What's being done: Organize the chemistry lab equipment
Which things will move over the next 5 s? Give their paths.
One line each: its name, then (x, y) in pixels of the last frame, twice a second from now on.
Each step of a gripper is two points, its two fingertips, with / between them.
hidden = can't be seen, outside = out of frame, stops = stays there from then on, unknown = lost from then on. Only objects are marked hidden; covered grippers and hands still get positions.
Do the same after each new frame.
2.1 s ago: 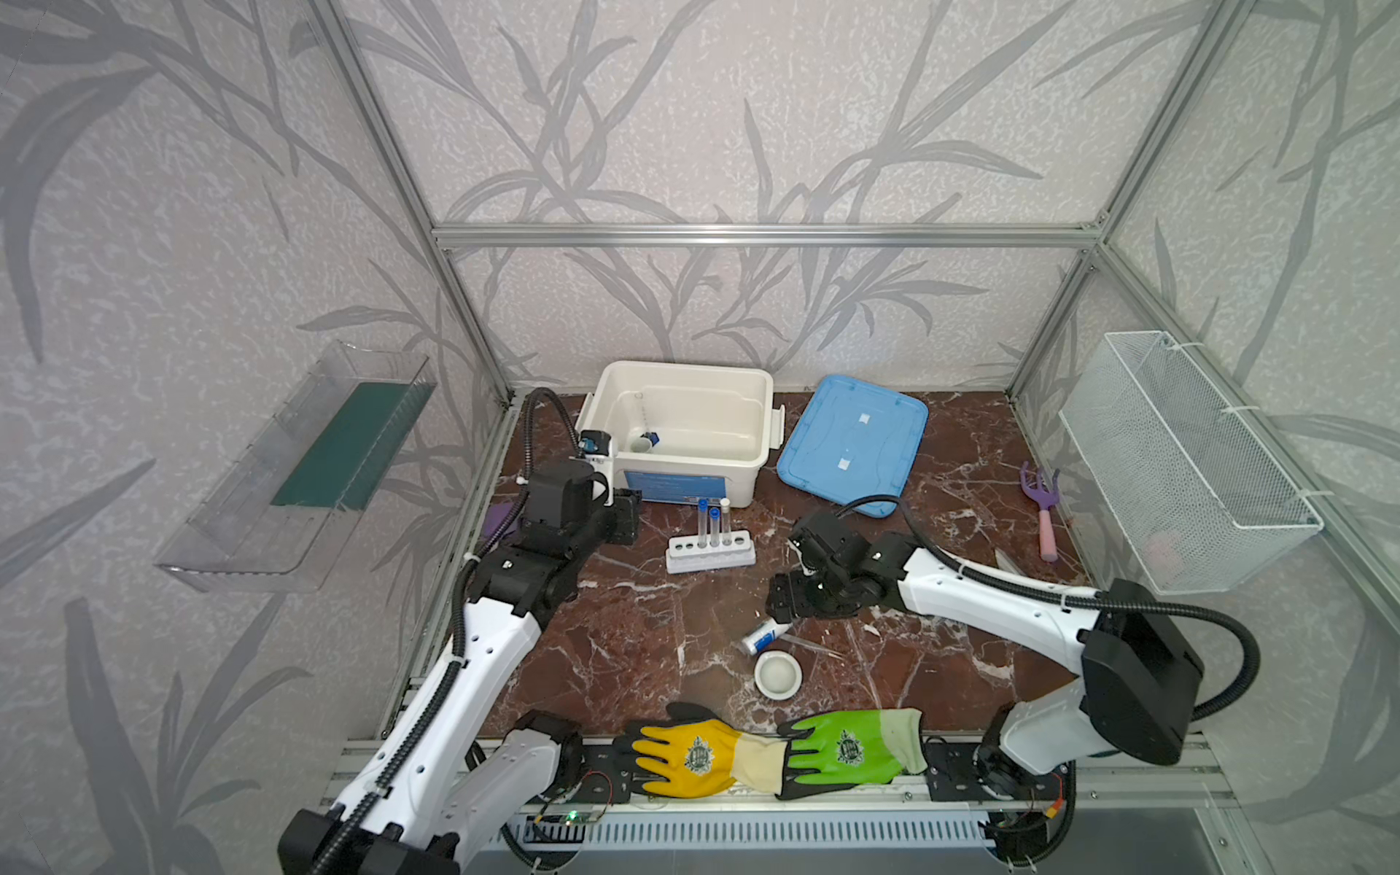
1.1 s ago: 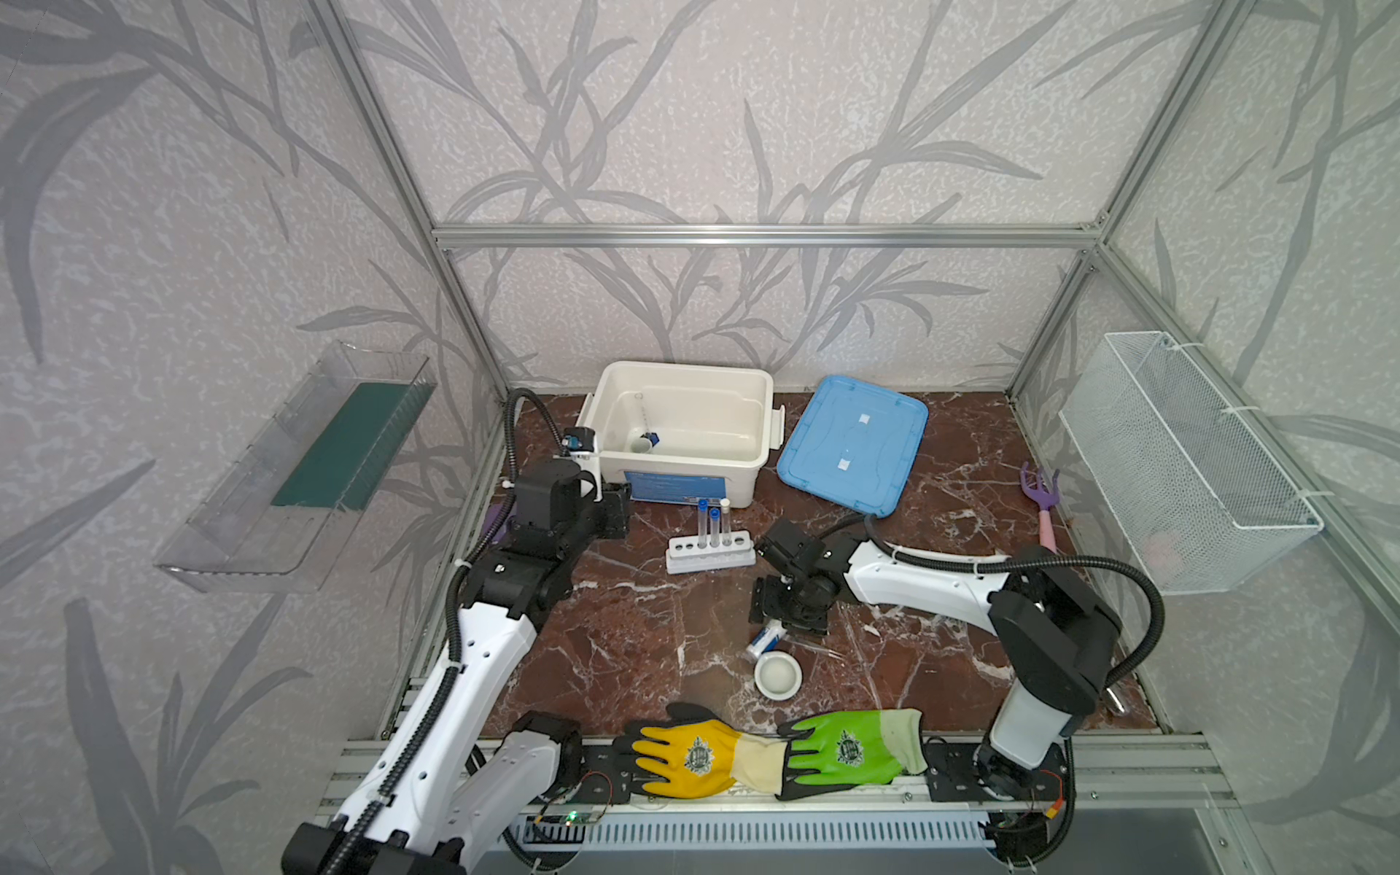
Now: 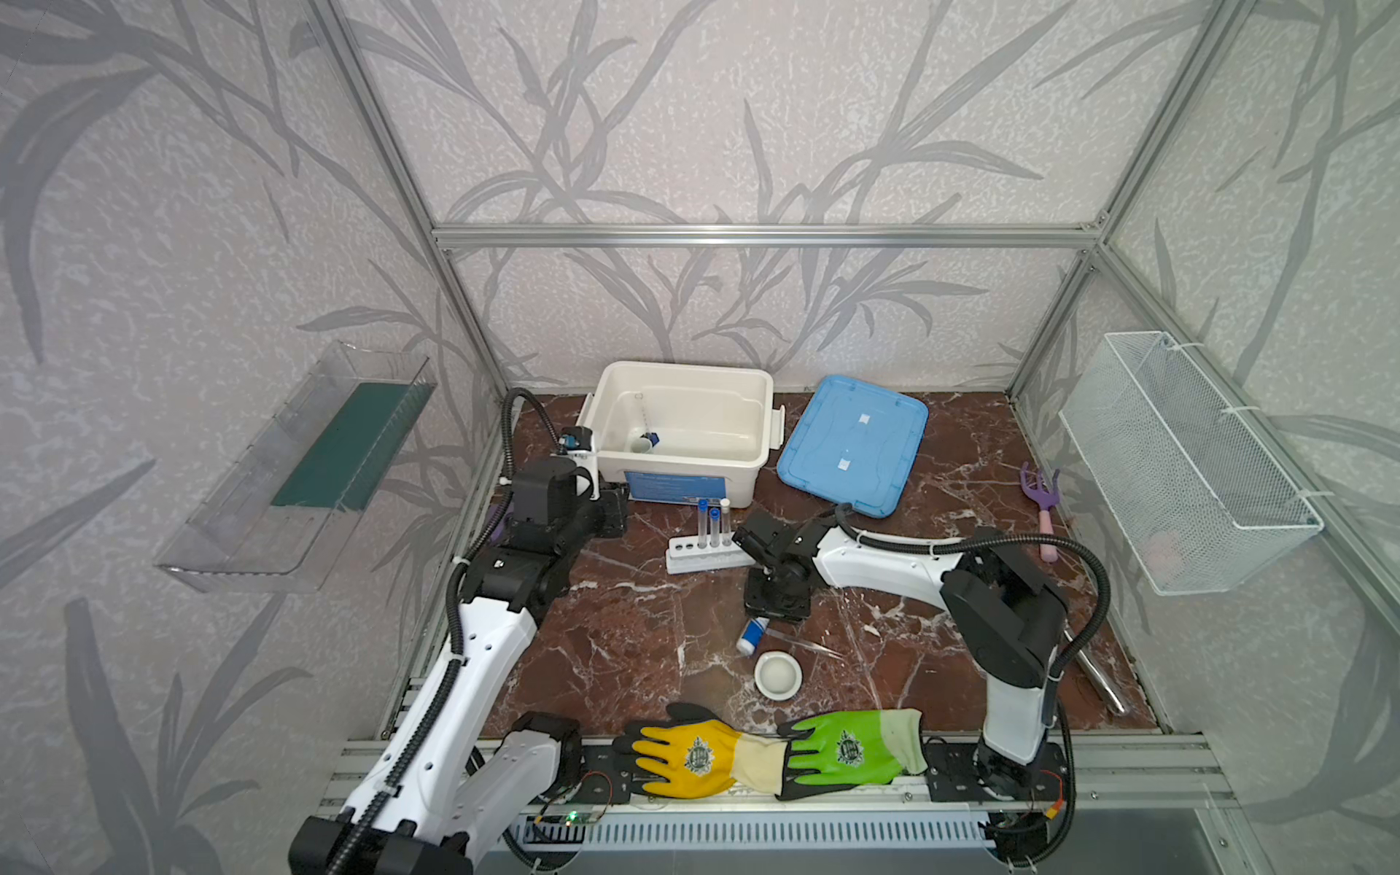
white plastic bin: (680, 431) (680, 431) (680, 431) (680, 431) (680, 431) (680, 431) (681, 431) (686, 432) (694, 434) (707, 437) (709, 437)
small white bottle with blue label: (752, 634) (756, 629) (759, 579) (753, 470) (742, 440) (738, 433) (746, 437) (755, 442) (766, 442) (779, 446) (774, 435)
robot's left gripper: (604, 486)/(626, 486) (604, 487)/(625, 486) (607, 488)/(628, 487) (613, 489)/(634, 488) (609, 486)/(630, 486) (597, 467)/(618, 466) (572, 438)/(593, 432) (581, 425)/(600, 418) (590, 423)/(607, 416) (596, 432)/(613, 425) (607, 435)/(623, 428)
robot's right gripper: (748, 615)/(771, 620) (748, 613)/(762, 615) (753, 566)/(767, 565) (742, 445)/(756, 443) (730, 415)/(744, 414) (725, 407)/(739, 406) (736, 421)/(750, 418) (741, 421)/(755, 418) (755, 419)/(769, 416) (768, 428)/(782, 424) (764, 414)/(778, 411)

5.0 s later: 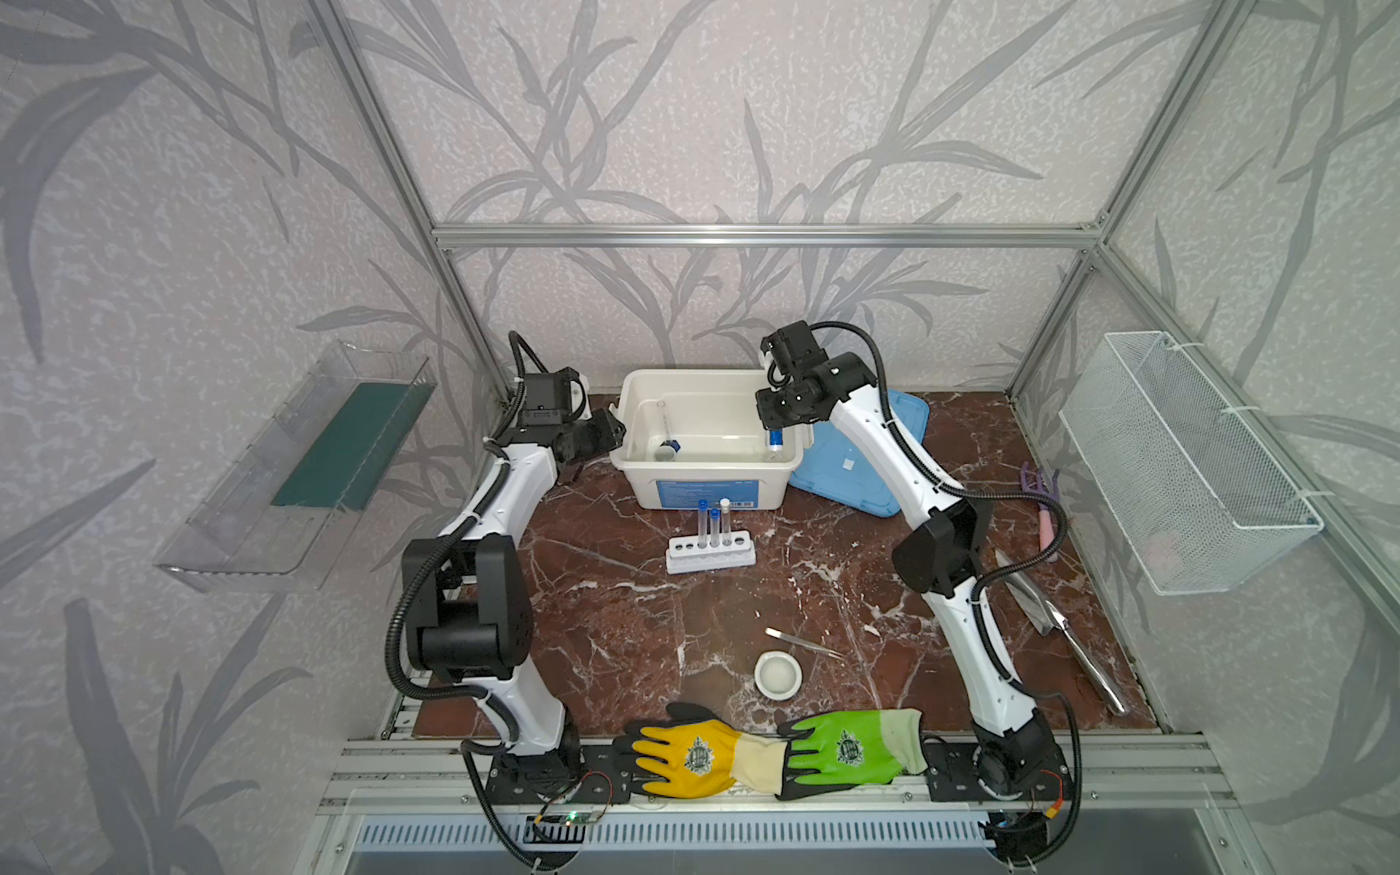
small white bottle with blue label: (774, 435) (759, 446) (753, 451) (752, 457) hidden hidden (752, 455) stops
robot's left gripper: (607, 435)/(623, 428) (608, 435)/(625, 428) (608, 434)/(624, 427) (608, 436)/(624, 429) (608, 436)/(624, 429) (608, 436)/(624, 429) (597, 418)/(616, 412) (590, 435)/(612, 432) (596, 459)/(618, 456) stops
robot's right gripper: (764, 414)/(778, 411) (747, 425)/(761, 422) (743, 427)/(757, 425) (747, 443)/(761, 442) (746, 442)/(761, 442) (735, 445)/(764, 446) (737, 398)/(773, 392) (789, 476)/(825, 457) (796, 614)/(832, 580) (789, 662)/(825, 641) (781, 673)/(813, 656)

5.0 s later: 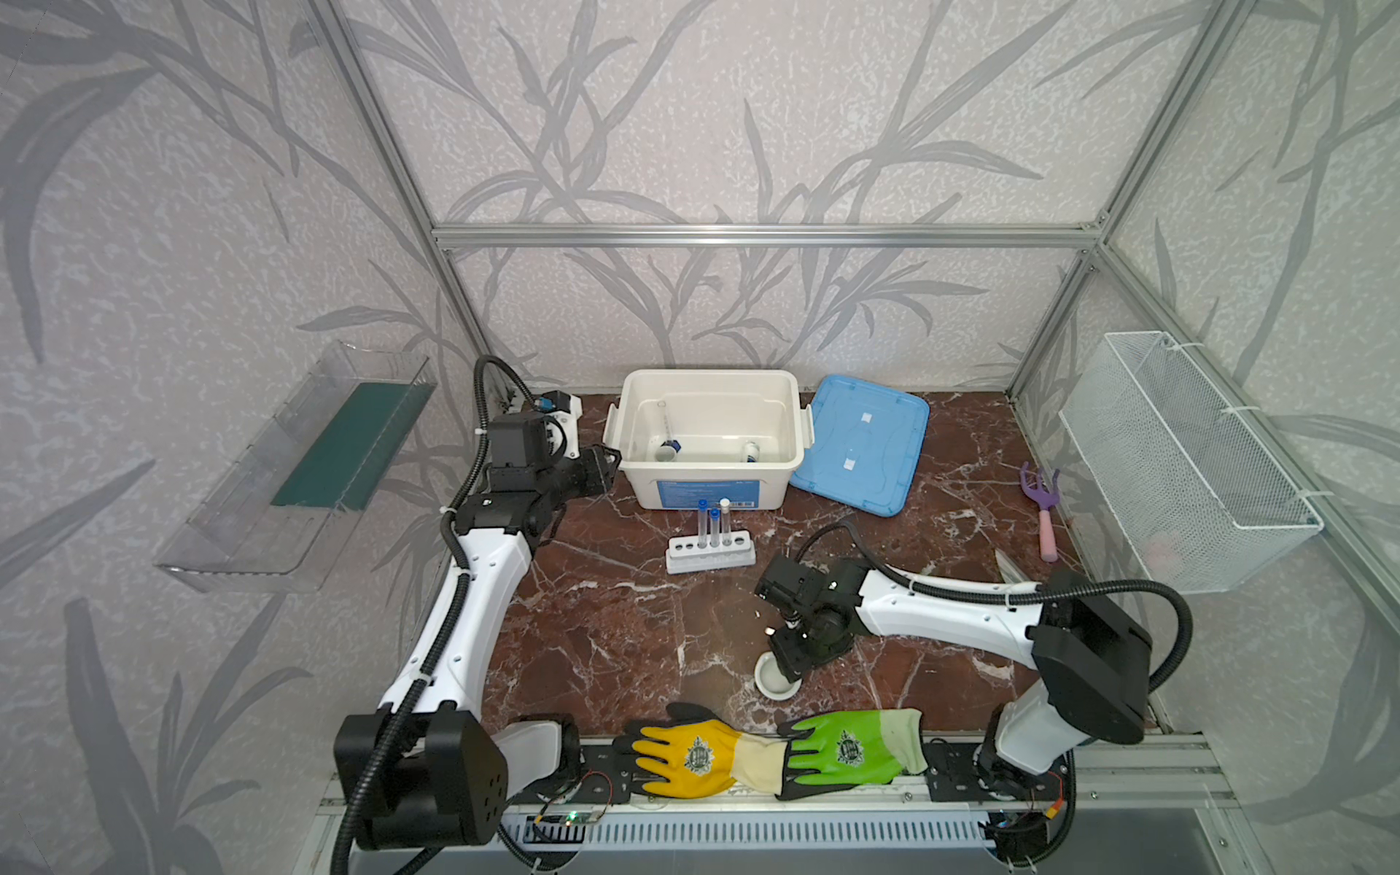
small white dish: (777, 676) (775, 675) (766, 668) (757, 631) (747, 526) (726, 447) (726, 435) (726, 434) (726, 443) (726, 453) hidden
robot's right gripper: (781, 672)/(814, 655) (779, 678)/(799, 667) (773, 662)/(779, 658) (766, 628)/(771, 624) (758, 522)/(764, 519) (735, 435)/(741, 433) (737, 422)/(743, 420) (724, 432)/(730, 430) (723, 446)/(728, 444) (726, 459)/(730, 457) (727, 467)/(732, 465)

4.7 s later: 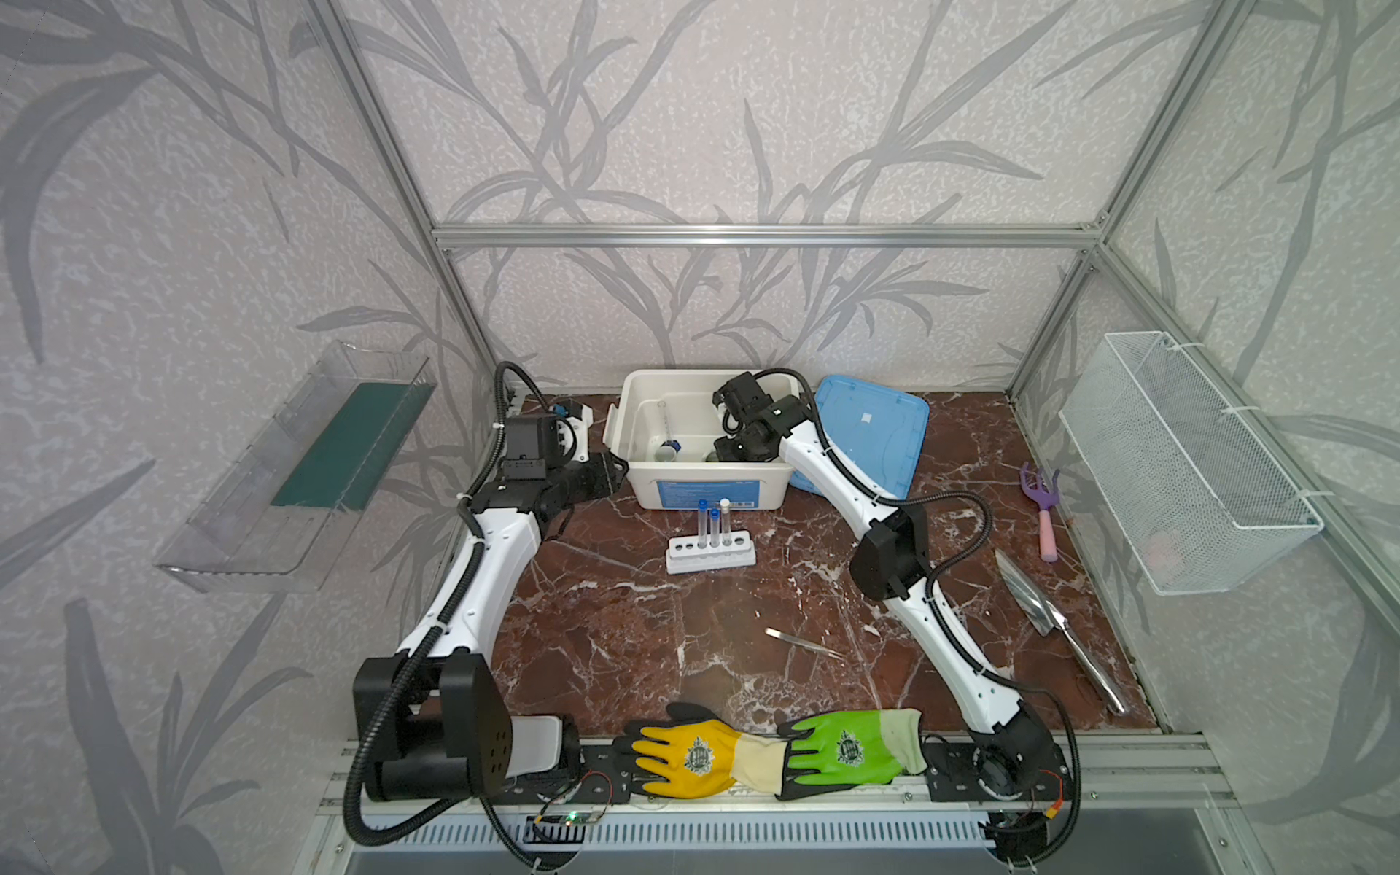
robot's left gripper: (611, 469)/(628, 466) (611, 469)/(628, 466) (611, 469)/(628, 466) (611, 469)/(628, 466) (611, 469)/(628, 466) (608, 466)/(627, 463) (593, 445)/(618, 445) (664, 468)/(689, 478) (723, 510)/(744, 525) (733, 518)/(753, 534) (736, 520)/(755, 536)
robot's right gripper: (726, 461)/(731, 460) (729, 469)/(734, 467) (728, 471)/(739, 466) (725, 472)/(746, 463) (720, 455)/(752, 444) (717, 412)/(756, 397) (767, 425)/(804, 400) (835, 581)/(868, 560) (838, 640)/(862, 633) (834, 656)/(854, 655) (824, 655)/(841, 656)

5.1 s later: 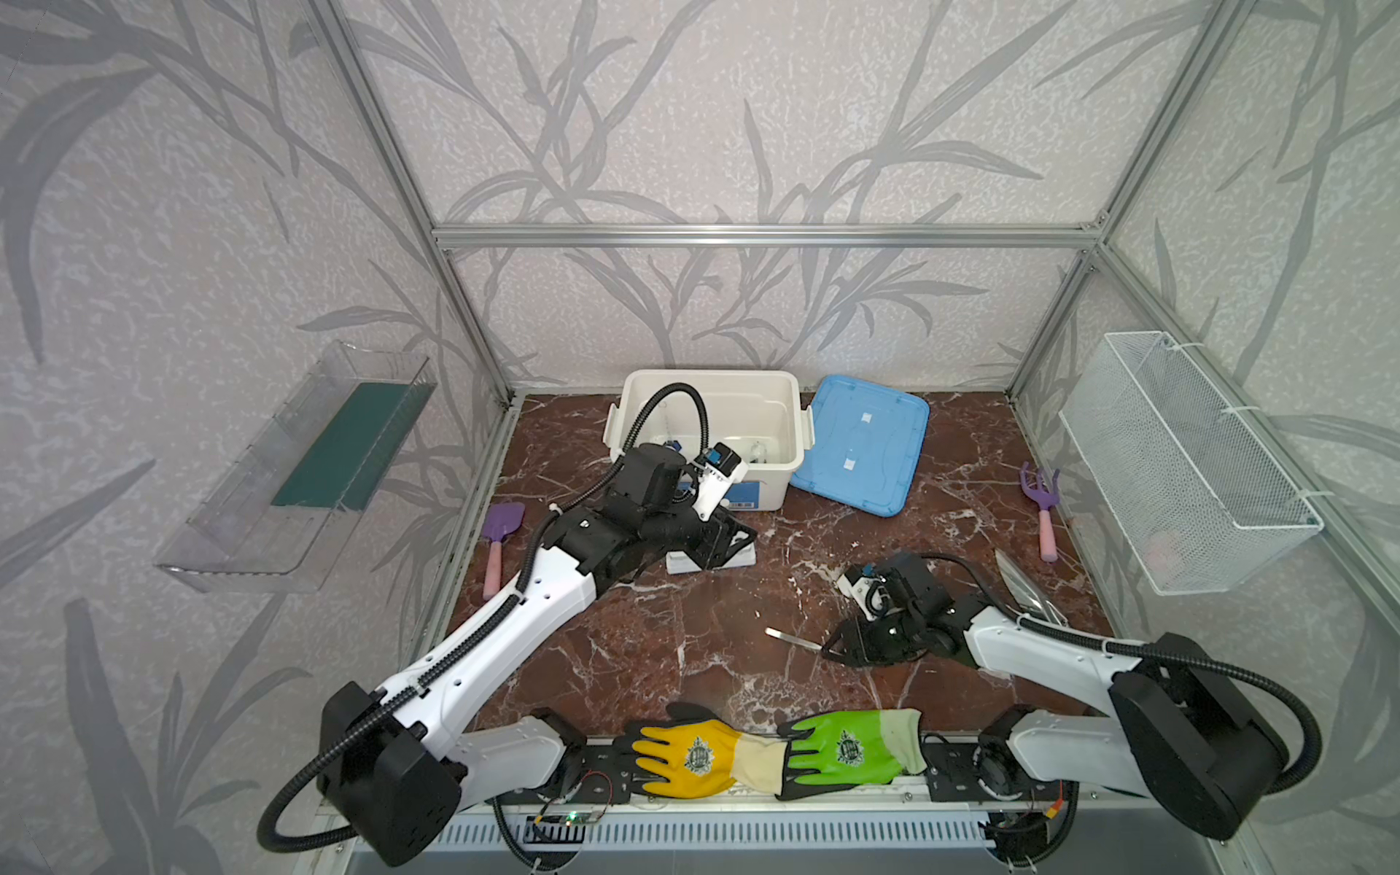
thin metal spatula: (803, 643) (803, 643) (803, 643) (804, 643) (808, 640) (817, 635) (824, 636) (825, 638) (821, 633) (820, 592) (808, 545)
robot's left gripper: (736, 520)/(756, 536) (738, 521)/(757, 537) (738, 522)/(757, 538) (739, 522)/(758, 538) (738, 522)/(757, 537) (731, 527)/(750, 542) (726, 524)/(745, 538) (711, 512)/(731, 525) (707, 510)/(727, 523) (711, 512)/(730, 525) (750, 514)/(765, 523)
robot's right gripper: (823, 655)/(839, 655) (824, 657)/(836, 658) (826, 660)/(831, 660) (830, 661)/(832, 661) (812, 625)/(836, 627) (830, 619)/(859, 626) (830, 605)/(849, 613) (833, 608)/(846, 614) (835, 606)/(836, 607) (833, 573)/(834, 574) (814, 504)/(815, 504)

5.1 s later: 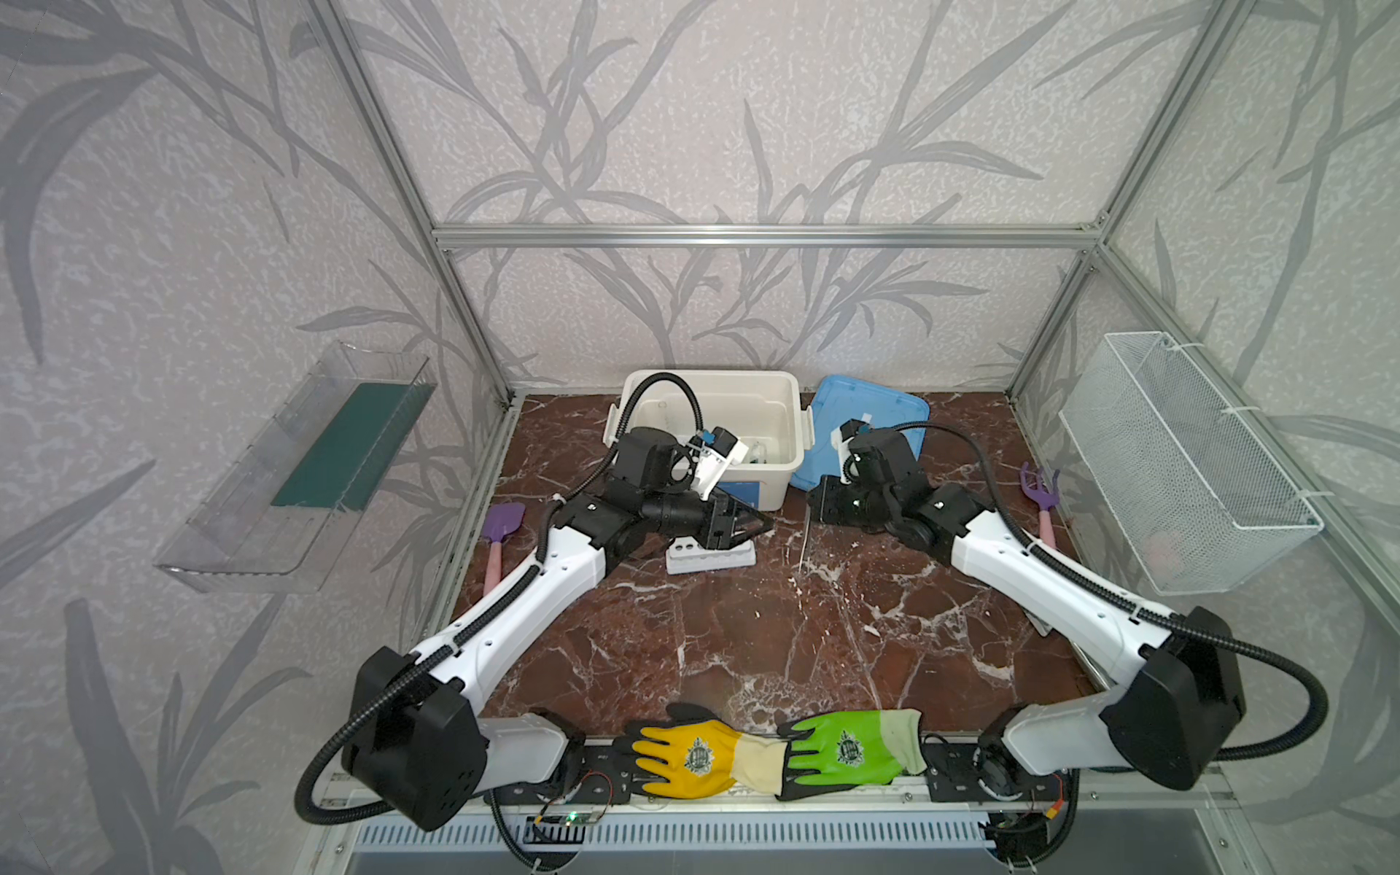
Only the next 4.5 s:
thin metal spatula: (805, 536) (787, 516) (781, 505) (773, 485) (764, 465) (742, 432) (711, 418) (708, 430) (707, 442) hidden
robot's left gripper: (759, 515)/(773, 524) (782, 512)/(795, 520) (794, 504)/(801, 508) (795, 506)/(796, 507) (790, 500)/(791, 501) (743, 437)/(744, 437) (711, 410)/(712, 410) (708, 424)/(710, 424) (711, 436)/(712, 436) (712, 447)/(713, 447)
robot's right gripper: (808, 497)/(809, 497) (792, 474)/(793, 474) (784, 460)/(785, 460) (783, 460)/(784, 461) (780, 462)/(793, 462) (833, 438)/(849, 441) (847, 451)/(862, 455) (850, 454)/(865, 459) (849, 461)/(864, 467) (849, 466)/(864, 473)

